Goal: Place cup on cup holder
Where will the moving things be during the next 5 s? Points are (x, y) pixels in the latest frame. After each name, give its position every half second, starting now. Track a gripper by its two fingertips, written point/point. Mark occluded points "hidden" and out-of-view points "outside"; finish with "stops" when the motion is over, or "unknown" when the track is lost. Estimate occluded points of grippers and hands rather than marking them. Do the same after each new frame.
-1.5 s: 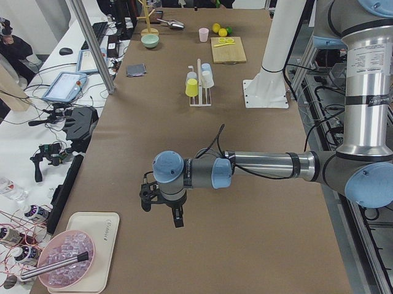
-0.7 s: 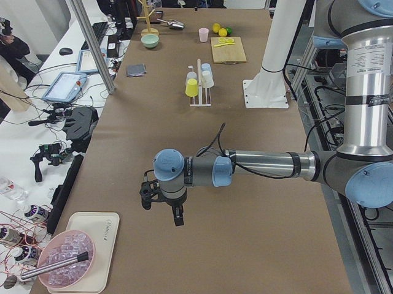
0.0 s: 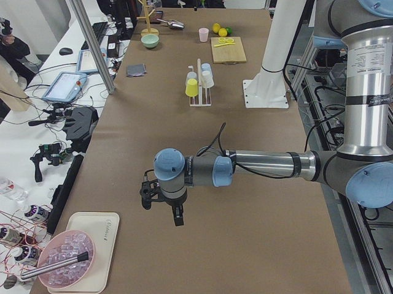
robot's left gripper: (180, 221)/(177, 198) (179, 220)/(177, 197) (179, 220)/(177, 197) (174, 214)/(172, 192) (168, 200)/(168, 180) (161, 183)/(163, 164) (168, 167)/(170, 152) (177, 177)/(179, 161) (181, 179)/(183, 163) (185, 179)/(187, 163) (190, 178)/(191, 162)
robot's right gripper: (195, 12)/(197, 7) (195, 12)/(197, 7) (194, 13)/(196, 8) (188, 15)/(191, 10) (185, 18)/(187, 13) (184, 26)/(186, 20) (185, 32)/(187, 26) (189, 35)/(189, 29) (191, 37)/(191, 31) (193, 37)/(193, 32) (195, 38)/(195, 32)

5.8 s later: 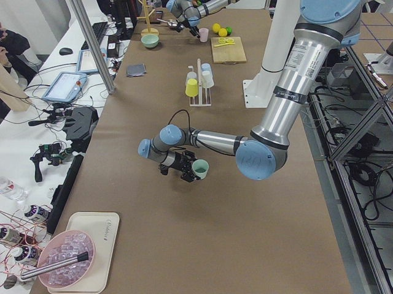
mint green cup: (200, 169) (202, 169) (204, 169) (205, 168) (205, 167) (204, 166) (193, 161) (181, 157) (170, 152) (156, 140) (156, 130)
pink cup: (204, 35) (204, 35) (204, 34) (204, 34) (204, 35) (204, 35) (199, 33) (195, 30) (190, 28) (190, 29) (189, 25)
robot's left gripper: (199, 179)/(200, 163) (203, 180)/(203, 164) (205, 181)/(205, 165) (207, 179)/(207, 168) (208, 178)/(207, 167) (206, 175)/(206, 163) (198, 168)/(200, 156) (183, 166)/(188, 155) (164, 163)/(172, 152) (147, 147)/(156, 138) (137, 125)/(147, 116)
robot's right gripper: (199, 39)/(199, 33) (201, 40)/(201, 34) (202, 40)/(202, 35) (203, 41)/(203, 36) (204, 41)/(204, 37) (203, 41)/(203, 38) (197, 37)/(196, 35) (191, 33)/(190, 32) (189, 32)/(188, 33) (188, 32)/(186, 34) (185, 25)/(183, 31)

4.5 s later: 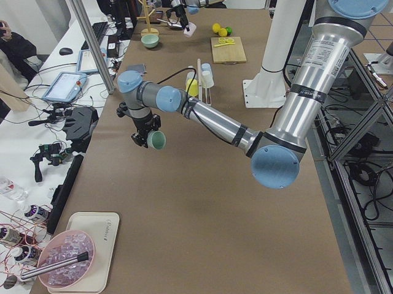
mint green cup: (155, 140) (156, 129) (156, 119) (159, 121) (162, 130) (163, 132) (164, 134) (165, 136) (166, 138) stops
pink cup: (190, 29) (188, 24) (187, 19) (187, 15) (187, 14) (186, 16) (187, 22) (188, 29) (189, 36) (188, 41) (186, 43)
robot's left gripper: (146, 146)/(155, 136) (137, 124)/(147, 116) (145, 114)/(154, 107) (150, 127)/(159, 119) (153, 134)/(161, 126) (155, 136)/(163, 128) (156, 138)/(164, 130) (156, 141)/(164, 132) (157, 143)/(165, 135) stops
robot's right gripper: (188, 32)/(186, 34) (184, 25)/(183, 30) (185, 15)/(181, 23) (187, 10)/(181, 18) (189, 9)/(181, 14) (190, 13)/(181, 16) (190, 19)/(181, 22) (193, 26)/(184, 30) (193, 31)/(184, 35) (193, 37)/(184, 41) (191, 39)/(182, 42)

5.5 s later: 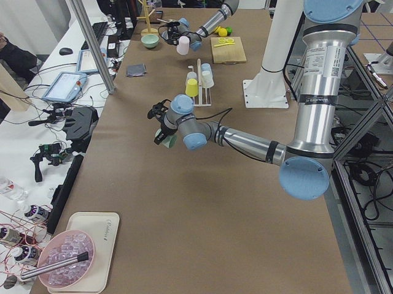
mint green cup: (166, 138) (167, 138) (168, 137) (169, 136) (170, 135) (170, 133) (167, 108) (166, 84) (175, 71) (184, 58) (193, 57)
pink cup: (183, 45) (185, 49) (189, 54) (190, 60) (191, 66) (191, 72) hidden hidden hidden (191, 72) (191, 72)
robot's left gripper: (158, 143)/(165, 135) (158, 142)/(166, 134) (159, 141)/(167, 133) (159, 141)/(167, 133) (160, 140)/(168, 132) (160, 139)/(168, 131) (155, 115)/(163, 108) (156, 87)/(165, 80) (159, 69)/(169, 61) (172, 57)/(181, 50) (195, 58)/(203, 52)
robot's right gripper: (188, 41)/(179, 43) (190, 45)/(181, 47) (194, 51)/(184, 53) (196, 53)/(186, 56) (197, 54)/(185, 57) (195, 51)/(182, 54) (192, 44)/(180, 49) (193, 32)/(182, 40) (194, 18)/(185, 29) (191, 14)/(187, 27) (184, 11)/(183, 24)

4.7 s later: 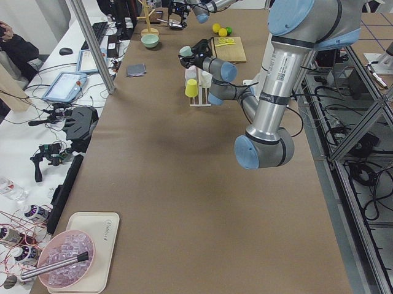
mint green cup: (187, 53) (196, 59) (205, 66) (209, 70) (209, 71) (209, 71) (209, 71) (209, 75) (208, 80) (208, 85) (208, 86)
robot's left gripper: (179, 56)/(188, 49) (199, 59)/(207, 53) (203, 67)/(210, 61) (203, 70)/(210, 65) (203, 72)/(210, 67) (203, 72)/(210, 67) (202, 71)/(209, 66) (201, 73)/(208, 68) (201, 74)/(208, 69) (200, 77)/(208, 71) (199, 73)/(209, 66)
robot's right gripper: (189, 12)/(185, 26) (183, 14)/(184, 25) (187, 26)/(189, 31) (189, 30)/(191, 29) (186, 28)/(186, 23) (186, 25)/(189, 20) (190, 22)/(194, 18) (191, 17)/(194, 13) (192, 12)/(196, 8) stops

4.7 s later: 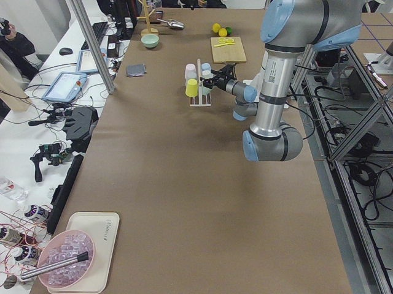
robot's left gripper: (200, 78)/(209, 72) (198, 68)/(208, 61) (175, 56)/(187, 52) (123, 78)/(136, 75) (117, 124)/(129, 119) (133, 157)/(144, 149) (149, 181)/(157, 167) (171, 204)/(172, 185) (178, 218)/(175, 196) (176, 202)/(172, 181) (180, 200)/(175, 180)

